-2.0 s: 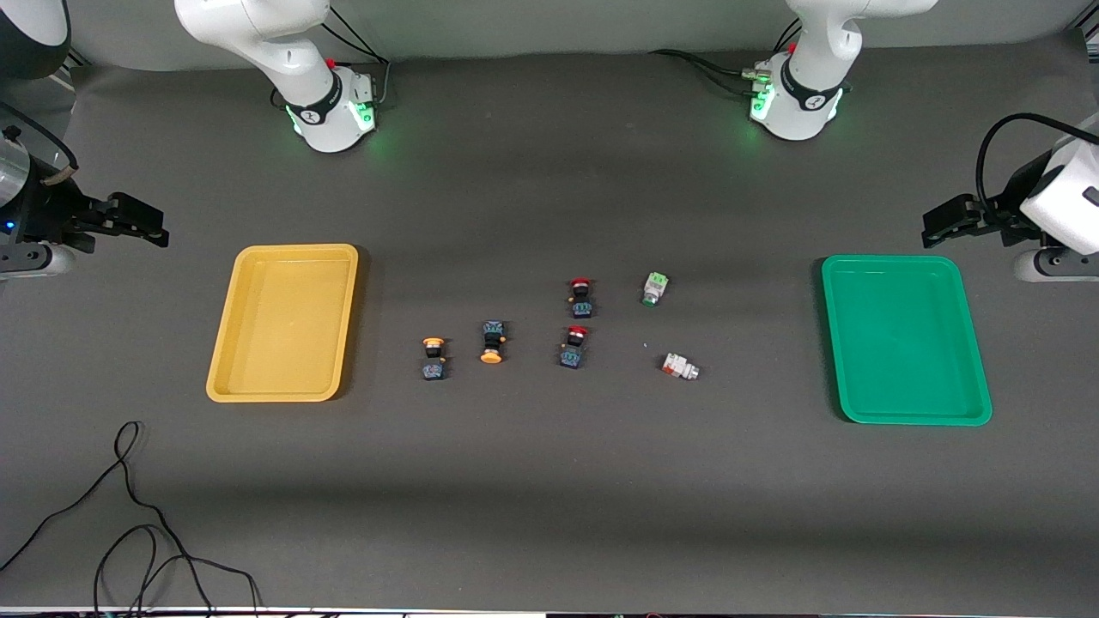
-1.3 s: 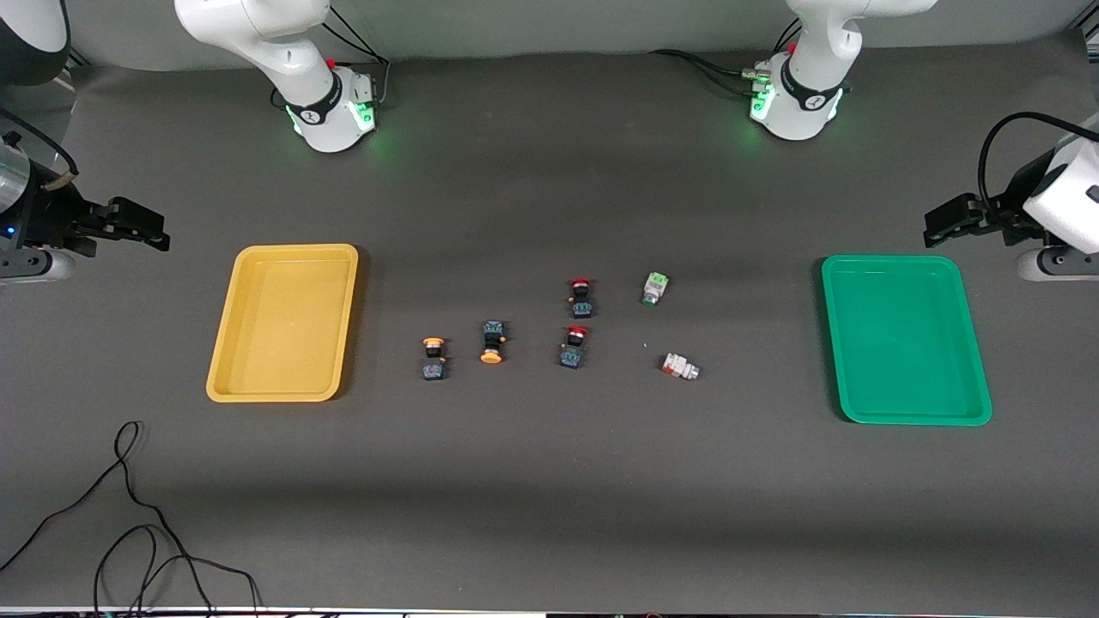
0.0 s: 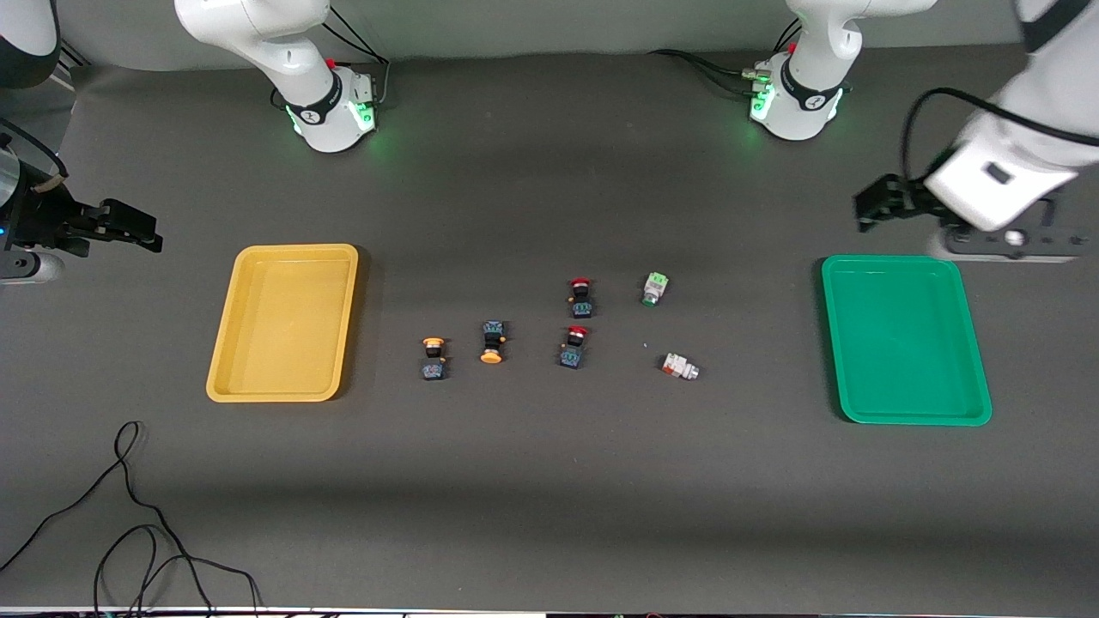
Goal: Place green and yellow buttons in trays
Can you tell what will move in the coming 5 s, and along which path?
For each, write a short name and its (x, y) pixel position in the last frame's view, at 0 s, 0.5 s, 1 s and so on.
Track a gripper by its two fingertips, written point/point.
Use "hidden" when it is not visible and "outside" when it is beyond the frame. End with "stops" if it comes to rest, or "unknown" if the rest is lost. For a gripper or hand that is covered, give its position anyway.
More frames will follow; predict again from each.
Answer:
yellow button with black body: (434, 357) (434, 357) (434, 357) (434, 357) (434, 357) (435, 357) (438, 357) (430, 350) (370, 334) (288, 344) (299, 343)
green and white button: (654, 288) (654, 288) (654, 288) (654, 288) hidden hidden hidden hidden (664, 282) (744, 265) (901, 288)
robot's left gripper: (862, 225)/(936, 226) (730, 205)/(795, 220) (660, 209)/(719, 226) (654, 257)/(703, 271) (640, 283)/(684, 293) (619, 277)/(661, 285) (632, 287)/(674, 295) (641, 292)/(659, 296) (643, 289)/(663, 290) (717, 265)/(741, 265) (917, 285)/(942, 288)
robot's right gripper: (90, 250)/(158, 246) (94, 251)/(159, 247) (200, 268)/(259, 266) (307, 322)/(361, 321) (367, 360)/(414, 361) (401, 371)/(444, 372) (416, 379)/(449, 380) (426, 375)/(445, 375) (364, 356)/(385, 357) (273, 365)/(294, 363) (294, 360)/(313, 358)

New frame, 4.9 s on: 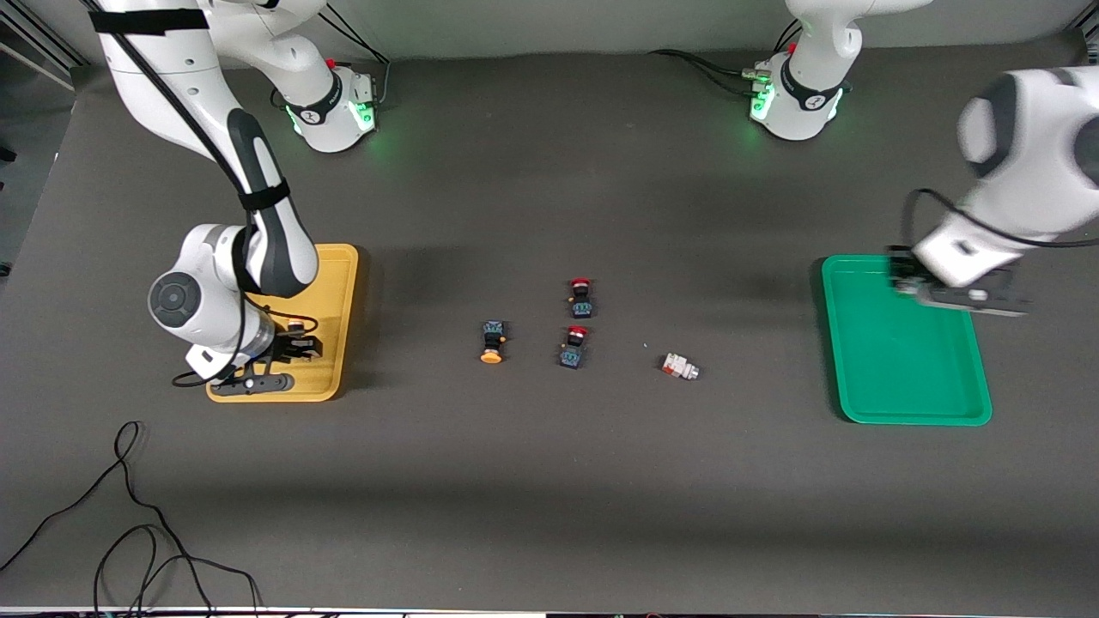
yellow button with black body: (493, 342) (493, 342) (493, 342) (493, 342) (493, 342) (493, 342) (494, 344) (467, 342) (366, 327) (244, 319) (250, 333)
green and white button: (905, 282) (890, 307) (878, 319) (873, 326) stops
robot's left gripper: (892, 282)/(917, 285) (887, 317)/(908, 318) (870, 326)/(889, 324) (869, 334)/(893, 328) (893, 344)/(944, 335) (811, 359)/(860, 340) (689, 362)/(722, 327) (665, 387)/(692, 355) (660, 385)/(686, 356) (656, 371)/(666, 360) (661, 370)/(672, 358)
robot's right gripper: (288, 360)/(308, 358) (289, 360)/(317, 358) (292, 355)/(325, 353) (348, 344)/(398, 344) (426, 345)/(473, 344) (470, 352)/(514, 352) (482, 355)/(508, 355) (470, 357)/(486, 359) (350, 340)/(368, 340) (241, 336)/(258, 333) (247, 347)/(263, 343)

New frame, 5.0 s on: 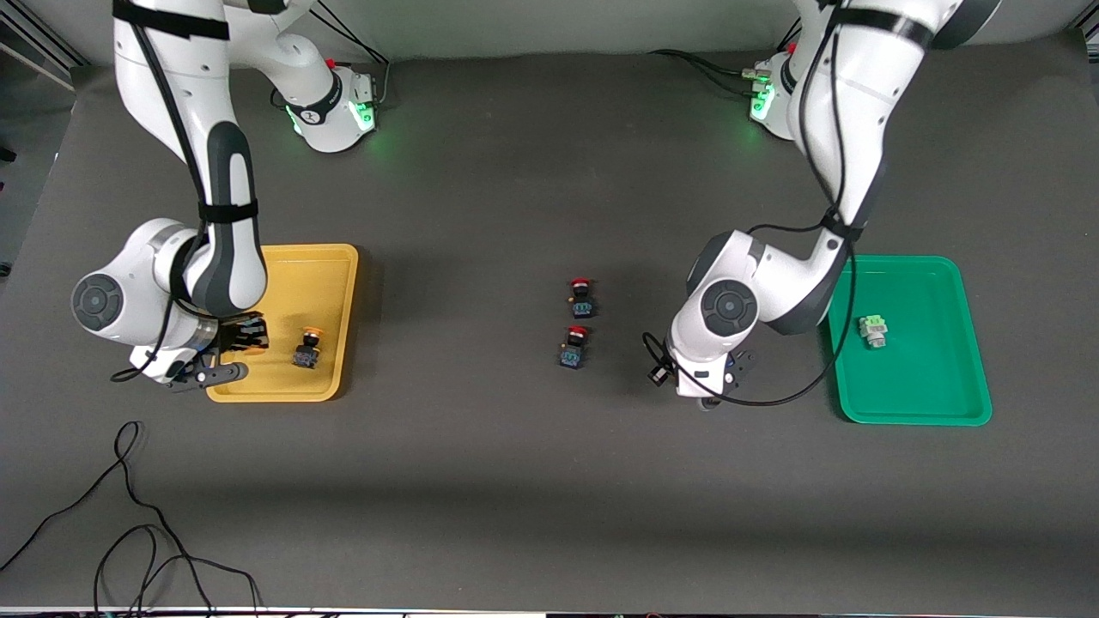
white button with orange end: hidden (745, 344) (826, 347) (907, 351) (920, 349) stops
robot's left gripper: (662, 370)/(673, 358) (740, 341)/(756, 331) (946, 333)/(967, 330) (912, 335)/(928, 336) (910, 333)/(932, 335) (923, 342)/(972, 347) (975, 318)/(1043, 329) (960, 277)/(1034, 290) (938, 266)/(1014, 281) (925, 267)/(1003, 280) (941, 261)/(1020, 267)
robot's right gripper: (247, 347)/(263, 344) (251, 353)/(268, 348) (237, 356)/(266, 348) (178, 339)/(203, 334) (44, 285)/(94, 280) (48, 275)/(114, 278) (76, 273)/(141, 280) (69, 284)/(133, 290) (56, 270)/(122, 272) (56, 258)/(125, 256) (94, 239)/(162, 236)

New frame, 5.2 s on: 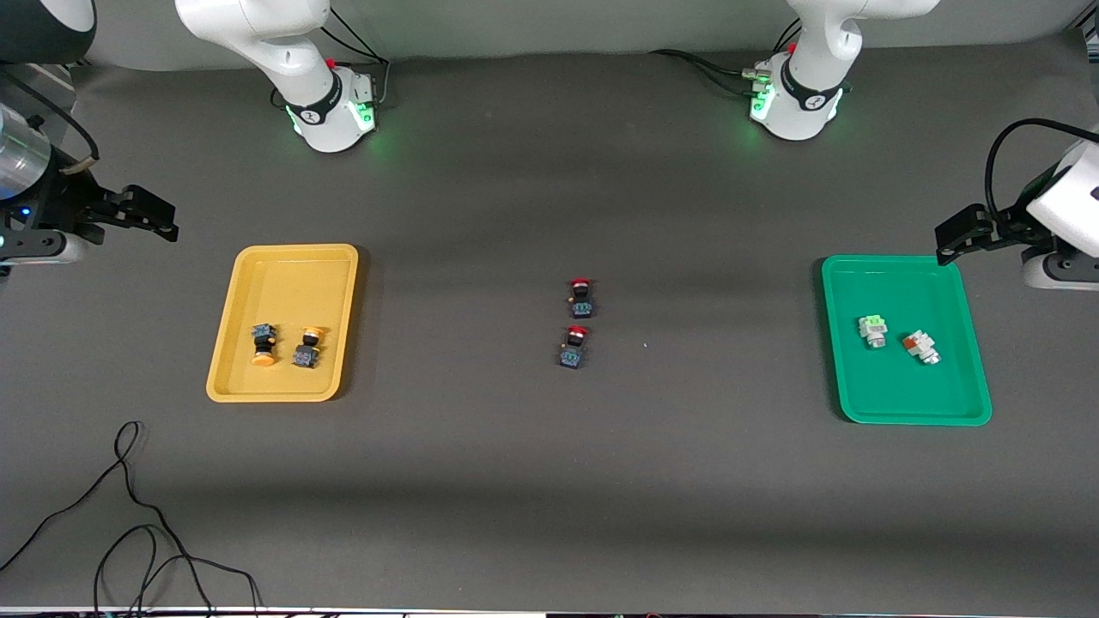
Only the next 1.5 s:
robot's right gripper: (105, 238)/(173, 236) (88, 249)/(159, 247) (95, 267)/(165, 265) (101, 262)/(170, 261)

